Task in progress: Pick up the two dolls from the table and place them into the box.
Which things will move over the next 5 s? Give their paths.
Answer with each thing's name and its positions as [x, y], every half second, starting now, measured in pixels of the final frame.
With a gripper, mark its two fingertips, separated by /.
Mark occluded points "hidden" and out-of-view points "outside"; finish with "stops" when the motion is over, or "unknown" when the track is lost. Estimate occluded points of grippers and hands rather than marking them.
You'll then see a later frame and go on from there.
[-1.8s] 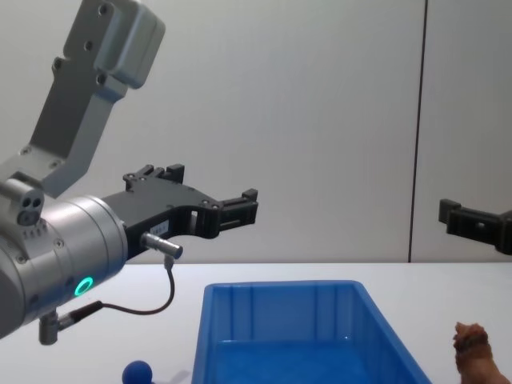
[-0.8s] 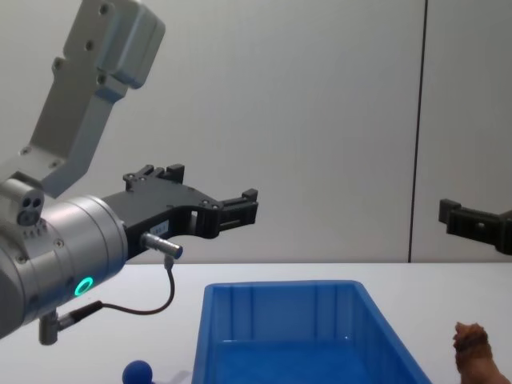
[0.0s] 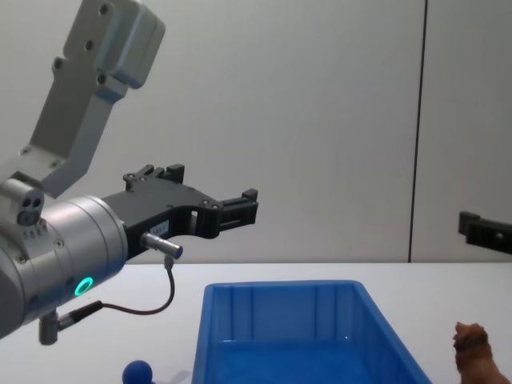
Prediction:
pink toy pig: hidden hidden hidden hidden hidden hidden [504, 264] [439, 265] [384, 272] [308, 325] [260, 374]
right gripper: [465, 222]/[510, 204] outside outside outside outside outside [490, 282]/[510, 274] [421, 284]/[452, 274] [366, 288]/[399, 278] [327, 293]/[368, 278] [320, 292]/[378, 271]

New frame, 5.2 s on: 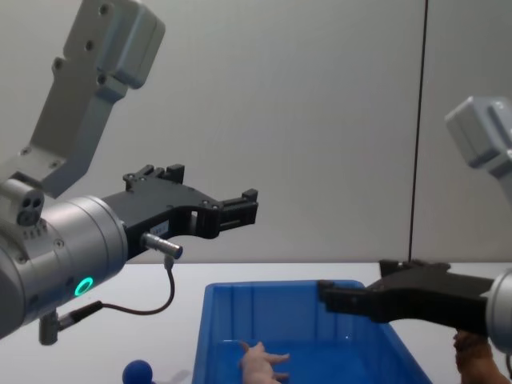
pink toy pig: [260, 374] [260, 374] [260, 374] [260, 374] [260, 374] [260, 374] [260, 374] [258, 373] [253, 372] [248, 371] [248, 371]
brown toy lion: [482, 372] [482, 372] [482, 372] [482, 372] [481, 372] [478, 346] [467, 290] [423, 277] [368, 320] [313, 362] [313, 362]
right gripper: [322, 290]/[386, 268] [377, 286]/[445, 266] [422, 324]/[493, 305] [441, 372]/[510, 352] outside outside [463, 319]/[495, 308] [423, 286]/[461, 275] [382, 278]/[434, 265] [341, 270]/[406, 255] [395, 262]/[467, 251]

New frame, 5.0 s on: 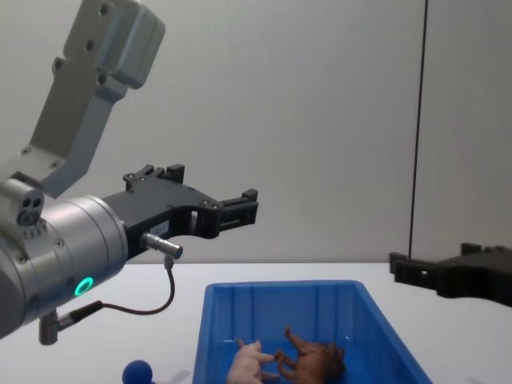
blue rounded toy: [142, 382] [142, 382] [142, 382] [142, 382] [141, 382] [140, 382] [139, 382] [141, 374] [156, 332] [192, 309] [249, 351]
left gripper: [178, 172]/[251, 197] [175, 175]/[249, 200] [142, 213]/[216, 237] [114, 267]/[187, 287] [98, 312]/[167, 330] [99, 344]/[158, 360] [106, 366]/[151, 378] [122, 358]/[152, 366] [140, 313]/[166, 320] [179, 259]/[206, 266] [240, 224]/[273, 234]
right gripper: [395, 262]/[467, 251] [422, 262]/[498, 252] [432, 262]/[507, 253] stops

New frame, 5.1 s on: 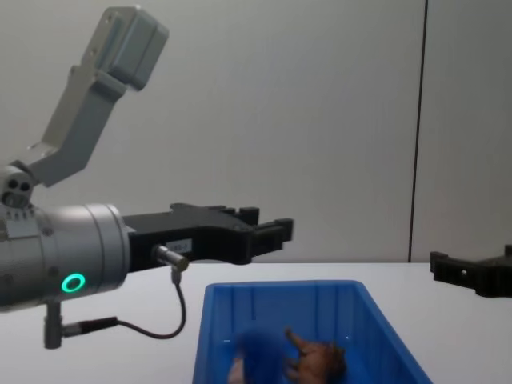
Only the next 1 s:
left gripper: [252, 217]/[286, 228] [266, 206]/[328, 227] [272, 204]/[338, 226]

